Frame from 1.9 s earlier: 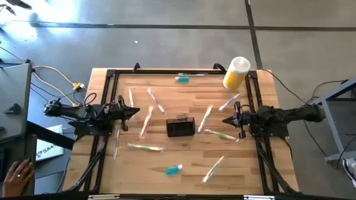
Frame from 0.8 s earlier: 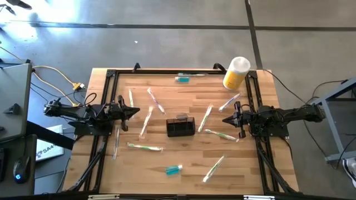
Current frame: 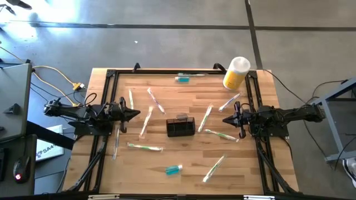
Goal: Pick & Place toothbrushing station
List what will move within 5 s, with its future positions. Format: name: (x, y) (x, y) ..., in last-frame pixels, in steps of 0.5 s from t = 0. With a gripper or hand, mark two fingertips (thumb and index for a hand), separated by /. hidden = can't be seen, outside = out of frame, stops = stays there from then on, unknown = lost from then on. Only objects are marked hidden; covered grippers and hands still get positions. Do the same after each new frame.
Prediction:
hand on the right: outside outside outside outside (192, 191)/(193, 184) (193, 187)/(193, 179) (203, 179)/(206, 171) (209, 175)/(214, 168) (212, 174)/(216, 167) (214, 177)/(217, 170) (216, 180)/(219, 173)
robot's right gripper: (222, 120)/(222, 120) (221, 110)/(221, 108) (201, 95)/(203, 89) (179, 79)/(181, 73) (175, 78)/(177, 73) (176, 78)/(177, 71) (187, 72)/(189, 66) (195, 76)/(197, 71) (197, 79)/(199, 73) (199, 86)/(202, 81) (200, 85)/(203, 79)

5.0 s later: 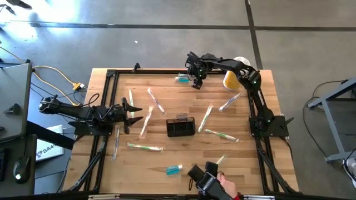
wrapped green toothbrush: (192, 74) (192, 74) (193, 75) (196, 76) (199, 79) (198, 81) (198, 81) (198, 81) (198, 81) (197, 81) (203, 79)
hand on the right: (216, 180)/(219, 173) (217, 177)/(219, 171) (218, 177)/(219, 171) (219, 180)/(221, 173) (216, 188)/(218, 181) (216, 194)/(218, 187) (216, 187)/(218, 180) (217, 181)/(220, 174) (216, 178)/(219, 171) (221, 182)/(224, 178) (224, 190)/(227, 186)
robot's right gripper: (200, 85)/(203, 79) (200, 81)/(202, 76) (202, 75)/(202, 74) (205, 76)/(205, 76) (205, 81)/(205, 81) (205, 80)/(205, 80) (203, 80)/(203, 79) (202, 81)/(205, 75) (200, 84)/(204, 78) (204, 84)/(206, 82) (209, 81)/(209, 80)

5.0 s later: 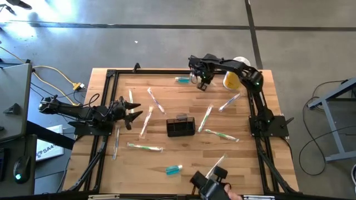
wrapped green toothbrush: (203, 79) (194, 95) (186, 112) (183, 121) (184, 124) (184, 128) (185, 129) (185, 130) (181, 131) (170, 122) (166, 115)
robot's left gripper: (141, 106)/(143, 112) (141, 107)/(141, 114) (153, 109)/(153, 118) (179, 116)/(179, 125) (179, 128)/(178, 137) (180, 128)/(178, 138) (183, 128)/(181, 138) (182, 132)/(182, 133) (182, 133)/(181, 133) (169, 114)/(169, 114) (170, 114)/(170, 114)
robot's right gripper: (209, 81)/(209, 80) (199, 84)/(200, 83) (179, 114)/(179, 114) (182, 127)/(182, 126) (184, 129)/(184, 128) (184, 129)/(184, 128) (184, 129)/(184, 129) (185, 130)/(185, 129) (188, 131)/(188, 123) (201, 122)/(201, 114) (199, 117)/(201, 110)

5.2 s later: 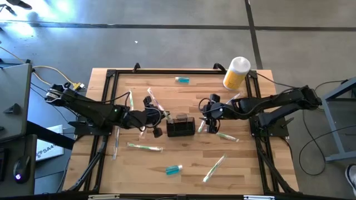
wrapped green toothbrush: (166, 114) (167, 116) (169, 117) (171, 120) stops
hand on the left: outside outside outside outside outside outside outside outside (149, 199)/(145, 194) (152, 192)/(148, 186) (155, 184)/(151, 175)
robot's left gripper: (170, 112)/(170, 112) (171, 113)/(171, 113) (172, 116)/(173, 116) (174, 117)/(174, 118) (173, 119)/(174, 119) (172, 117)/(173, 120) (171, 115)/(173, 121) (171, 97)/(174, 104) (173, 66)/(174, 72) (175, 69)/(175, 74) (179, 72)/(179, 78)
robot's right gripper: (199, 118)/(200, 111) (200, 118)/(201, 111) (201, 119)/(202, 112) (202, 119)/(203, 112) (202, 121)/(202, 114) (202, 121)/(203, 114) (202, 121)/(203, 114) (205, 121)/(206, 115) stops

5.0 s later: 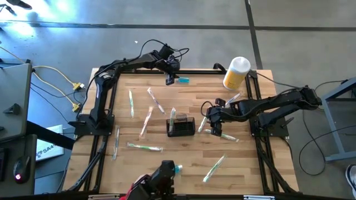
small blue mouthwash bottle: (182, 79) (182, 79) (182, 79) (182, 79) (182, 79) (181, 80) (175, 83) (175, 101) (180, 127) (182, 129) (185, 128)
hand on the left: (155, 184)/(151, 175) (155, 183)/(151, 174) (154, 181)/(150, 172) (154, 181)/(151, 172) (154, 181)/(152, 173) (154, 183)/(152, 175) (153, 188)/(150, 184) outside outside outside outside
robot's left gripper: (179, 72)/(179, 78) (178, 76)/(178, 81) (177, 76)/(177, 81) (177, 77)/(177, 82) (177, 78)/(177, 81) (174, 78)/(175, 80) (168, 78)/(168, 80) (170, 98)/(168, 101) (175, 120)/(173, 122) (178, 122)/(176, 124) (181, 121)/(179, 122)
robot's right gripper: (207, 122)/(208, 115) (207, 122)/(208, 115) (207, 121)/(208, 115) (207, 121)/(208, 115) (207, 121)/(208, 115) (207, 120)/(208, 113) (207, 120)/(208, 113) (199, 127)/(199, 120) (191, 125)/(191, 118) (190, 132)/(188, 121) (186, 132)/(186, 122)

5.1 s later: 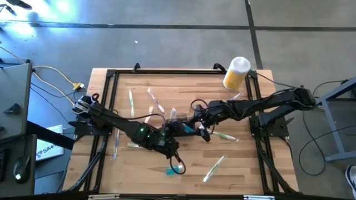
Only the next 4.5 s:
robot's left gripper: (182, 121)/(180, 122) (183, 122)/(181, 123) (184, 121)/(181, 123) (180, 114)/(178, 118) (180, 117)/(180, 125) (181, 119)/(180, 126) (182, 121)/(182, 128) (183, 121)/(183, 128) stops

